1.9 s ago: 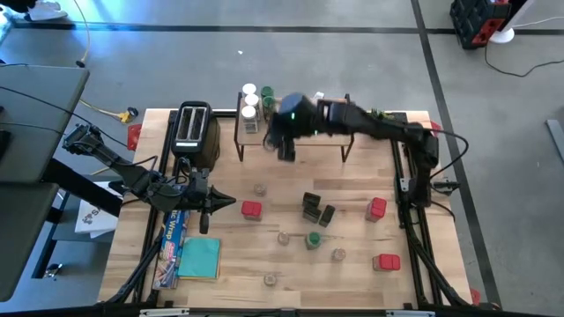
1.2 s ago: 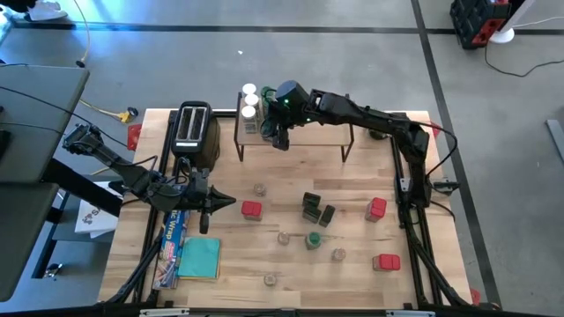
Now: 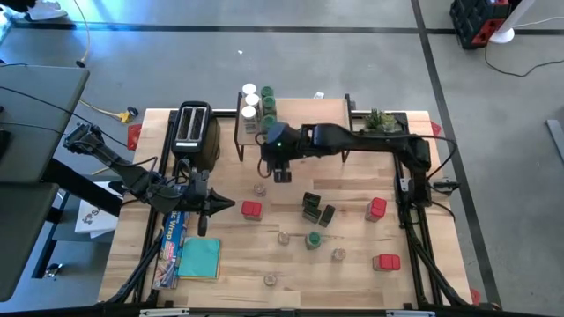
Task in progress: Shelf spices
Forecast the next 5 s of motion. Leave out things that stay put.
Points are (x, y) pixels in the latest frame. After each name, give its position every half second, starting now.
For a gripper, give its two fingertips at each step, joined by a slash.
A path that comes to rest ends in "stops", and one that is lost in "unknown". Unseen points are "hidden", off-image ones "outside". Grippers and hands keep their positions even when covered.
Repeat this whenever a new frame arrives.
robot's right gripper: (266, 160)/(266, 152) (271, 145)/(272, 144) (274, 136)/(274, 135) (264, 132)/(264, 132) (264, 128)/(265, 127) (268, 128)/(268, 128) (291, 99)/(291, 98) (280, 95)/(281, 95) (274, 103)/(274, 103) (278, 101)/(278, 101) (270, 144)/(270, 143)

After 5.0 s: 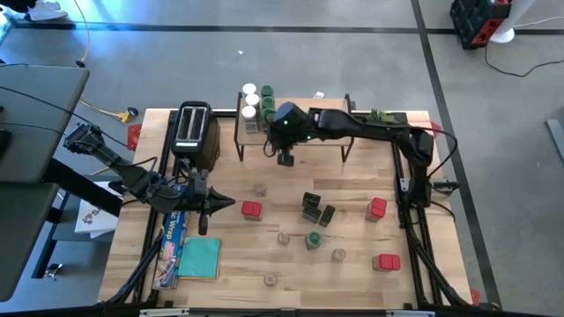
robot's right gripper: (270, 144)/(270, 143) (270, 135)/(270, 134) (269, 134)/(269, 133) (269, 129)/(269, 128) (272, 136)/(272, 136) (296, 187)/(296, 187) (321, 235)/(321, 227) (316, 252)/(314, 228) (314, 252)/(312, 234) (308, 242)/(308, 229) (276, 158)/(279, 146)

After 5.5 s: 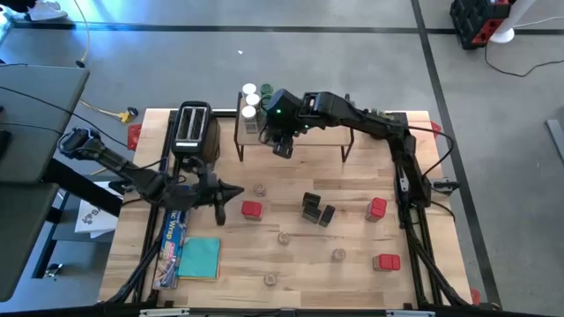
green-lidded spice jar: (269, 131) (267, 131) (266, 131) (265, 130) (265, 129) (264, 131) (261, 138) (260, 138) (259, 137) (263, 137) (271, 135)
robot's left gripper: (244, 189)/(244, 189) (249, 169)/(249, 169) (258, 167)/(258, 167) (260, 164)/(260, 164) (260, 163)/(260, 164) (261, 164)/(261, 164) (260, 165)/(260, 165) (251, 166)/(251, 166) (248, 156)/(248, 156) (252, 149)/(252, 149) (253, 147)/(253, 147)
robot's right gripper: (275, 139)/(277, 129) (271, 139)/(274, 127) (268, 138)/(271, 126) (268, 136)/(271, 122) (267, 129)/(270, 114) (267, 132)/(269, 117) (271, 142)/(272, 126) (275, 151)/(274, 137) (270, 149)/(269, 135) (273, 151)/(273, 137) (285, 148)/(287, 135)

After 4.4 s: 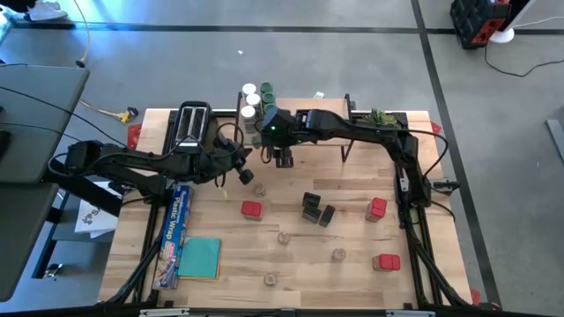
green-lidded spice jar: (261, 137) (271, 135) hidden hidden hidden (285, 129) (285, 131) (287, 150) (284, 187) (282, 207) (282, 209)
robot's left gripper: (252, 149)/(252, 149) (253, 147)/(253, 147) (254, 149)/(254, 149) (256, 153)/(256, 153) (259, 159)/(259, 159) (260, 160)/(260, 160) (260, 163)/(260, 163) (261, 171)/(261, 171) (256, 198)/(254, 208) (274, 197)/(271, 216) (277, 203)/(272, 220)
robot's right gripper: (272, 151)/(272, 137) (281, 149)/(283, 136) (298, 145)/(300, 131) (298, 137)/(295, 123) (296, 129)/(293, 116) (296, 132)/(292, 120) (296, 135)/(294, 125) (297, 146)/(294, 136) (299, 204)/(292, 196) (291, 212)/(285, 204) (291, 212)/(284, 204)

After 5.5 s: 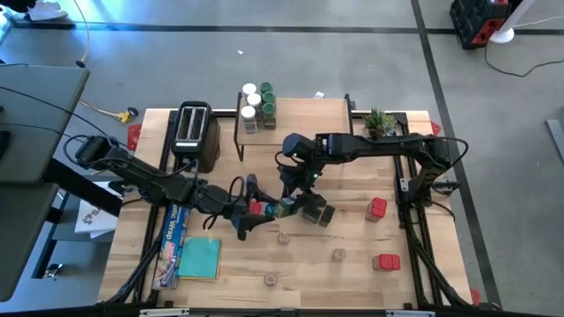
green-lidded spice jar: (281, 209) (275, 179) (268, 150) (267, 140) (267, 134) stops
robot's left gripper: (279, 203)/(275, 218) (278, 204)/(275, 218) (270, 148)/(270, 162) (274, 124)/(274, 136) (271, 121)/(271, 134) (268, 122)/(269, 134) (268, 122)/(269, 134) (269, 119)/(269, 134) (265, 112)/(266, 128) (255, 153)/(256, 168) (243, 190)/(247, 202)
robot's right gripper: (290, 212)/(282, 204) (292, 208)/(284, 198) (313, 165)/(312, 150) (331, 161)/(333, 146) (329, 165)/(331, 149) (328, 165)/(330, 149) (327, 164)/(329, 148) (327, 164)/(329, 148) (327, 166)/(329, 149) (321, 216)/(323, 199) (310, 223)/(314, 208)

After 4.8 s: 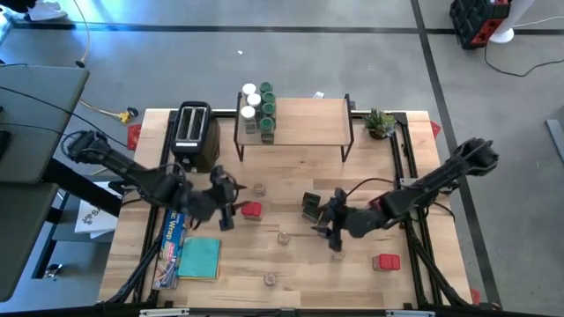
black spice tin: (312, 214) (312, 214) (306, 181) (298, 131) (292, 103) (289, 101) stops
robot's left gripper: (248, 187)/(250, 199) (241, 191)/(245, 203) (241, 191)/(245, 204) (241, 182)/(245, 194) (233, 153)/(238, 165) (233, 155)/(237, 168) (236, 160)/(239, 172) (236, 161)/(239, 173) (234, 160)/(238, 172) (231, 155)/(236, 167) (232, 154)/(237, 166)
robot's right gripper: (311, 228)/(313, 212) (309, 224)/(315, 211) (302, 222)/(305, 216) (296, 140)/(298, 132) (292, 103)/(292, 98) (287, 104)/(288, 97) (287, 105)/(286, 94) (292, 101)/(292, 87) (317, 152)/(313, 140) (320, 197)/(320, 187) (308, 206)/(310, 191)

